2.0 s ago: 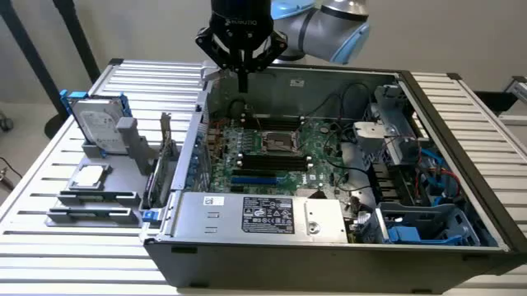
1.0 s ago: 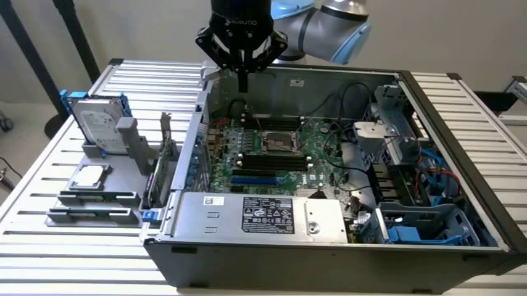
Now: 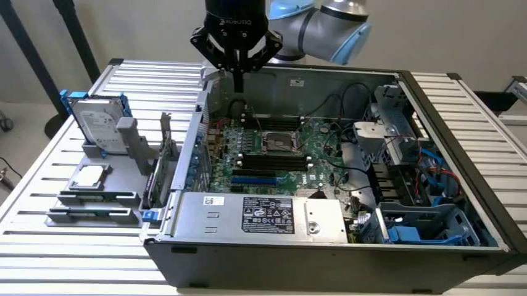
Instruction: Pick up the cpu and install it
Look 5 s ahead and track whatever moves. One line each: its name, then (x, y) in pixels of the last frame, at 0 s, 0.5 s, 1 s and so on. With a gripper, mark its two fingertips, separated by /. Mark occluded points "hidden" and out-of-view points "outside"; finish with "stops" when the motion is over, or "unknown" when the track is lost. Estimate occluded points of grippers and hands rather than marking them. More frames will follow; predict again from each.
black two-finger gripper: (236, 91)/(241, 91) (222, 91)/(227, 91) (208, 90)/(213, 90) (194, 90)/(198, 90) (179, 90)/(184, 90) (164, 91)/(169, 91) (150, 92)/(155, 92) (137, 93)/(142, 93) (123, 95)/(128, 95) (110, 99)/(115, 99) (98, 102)/(103, 102)

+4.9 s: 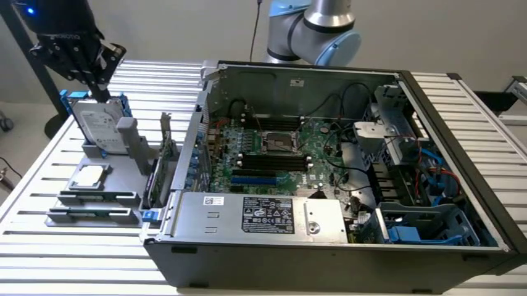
black two-finger gripper: (100, 101)/(105, 101) (88, 104)/(93, 104) (74, 107)/(79, 107) (63, 109)/(68, 109) (57, 110)/(62, 110) (57, 110)/(62, 110) (54, 110)/(65, 110) (51, 110)/(68, 111) (47, 110)/(72, 111) (44, 109)/(76, 111) (46, 113)/(78, 115)

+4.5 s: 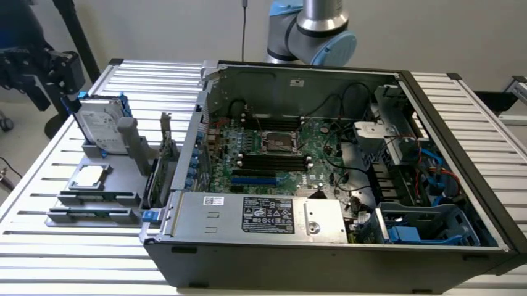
black two-finger gripper: (44, 109)/(76, 111) (46, 113)/(78, 115) (48, 118)/(80, 119) (50, 122)/(82, 123) (52, 127)/(84, 128) (53, 131)/(85, 133) (53, 137)/(87, 137) (54, 141)/(90, 141) (56, 146)/(91, 146) (58, 150)/(93, 150) (60, 154)/(94, 153)

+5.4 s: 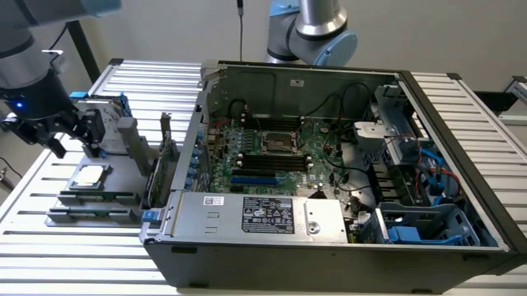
black two-finger gripper: (61, 157)/(95, 156) (62, 161)/(96, 159) (63, 164)/(97, 162) (65, 166)/(98, 165) (67, 169)/(100, 168) (69, 172)/(102, 171) (71, 173)/(102, 173) stops

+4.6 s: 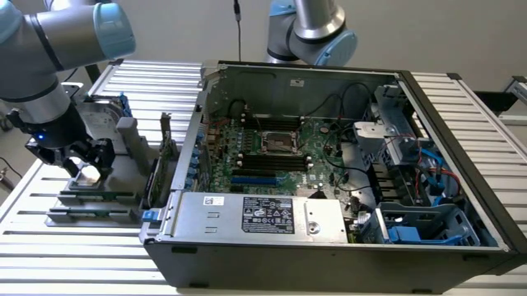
square silver CPU: (89, 175) (88, 174) (86, 173) (85, 172) (80, 164) (75, 156) (72, 148) (70, 140) (71, 130) (73, 121) (82, 114)
black two-finger gripper: (75, 176)/(104, 177) (75, 174)/(102, 175) (74, 173)/(100, 173) (74, 171)/(99, 171) (70, 164)/(95, 164) (65, 156)/(91, 157) (62, 148)/(89, 149) (60, 140)/(87, 140) (60, 130)/(88, 131) (62, 121)/(91, 122) (70, 113)/(100, 114)

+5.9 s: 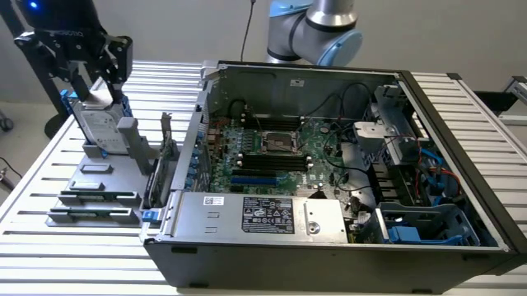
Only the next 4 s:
square silver CPU: (98, 101) (113, 99) (129, 98) (144, 96) (159, 95) (174, 95) (189, 94) (204, 93) (218, 92)
black two-finger gripper: (85, 99)/(117, 101) (100, 98)/(132, 100) (114, 97)/(147, 99) (129, 96)/(161, 98) (144, 96)/(176, 97) (159, 95)/(191, 97) (174, 95)/(206, 97) (189, 94)/(220, 96) (202, 93)/(233, 95)

